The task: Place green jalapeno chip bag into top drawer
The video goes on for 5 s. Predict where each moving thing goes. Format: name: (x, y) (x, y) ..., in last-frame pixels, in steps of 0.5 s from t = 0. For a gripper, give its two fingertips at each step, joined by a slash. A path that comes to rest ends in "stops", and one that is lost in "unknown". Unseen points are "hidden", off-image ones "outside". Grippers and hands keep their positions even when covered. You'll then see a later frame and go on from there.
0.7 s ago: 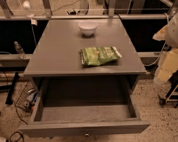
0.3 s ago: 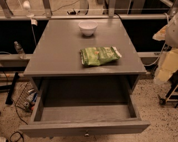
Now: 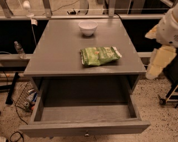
green jalapeno chip bag: (100, 56) (100, 56) (100, 56) (100, 56) (100, 54) (102, 55) (108, 61) (110, 78) (108, 96) (103, 100) (99, 101)
robot gripper: (150, 77)/(150, 64) (129, 69)/(129, 58) (117, 66)/(117, 54) (111, 63)/(112, 53) (111, 57)/(111, 51) (113, 53)/(112, 51) (118, 54)/(118, 52) (122, 68)/(121, 65) (120, 86)/(119, 83) (115, 92)/(114, 90) (111, 95)/(110, 93)

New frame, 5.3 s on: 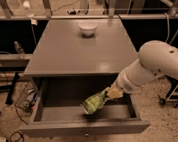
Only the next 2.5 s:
green jalapeno chip bag: (97, 101) (96, 102) (97, 103) (99, 106) (101, 109) (102, 110)
robot gripper: (108, 96)/(108, 94) (108, 98)/(108, 95) (108, 98)/(108, 96) (108, 104)/(109, 98) (108, 109)/(111, 100) (108, 113)/(112, 102)

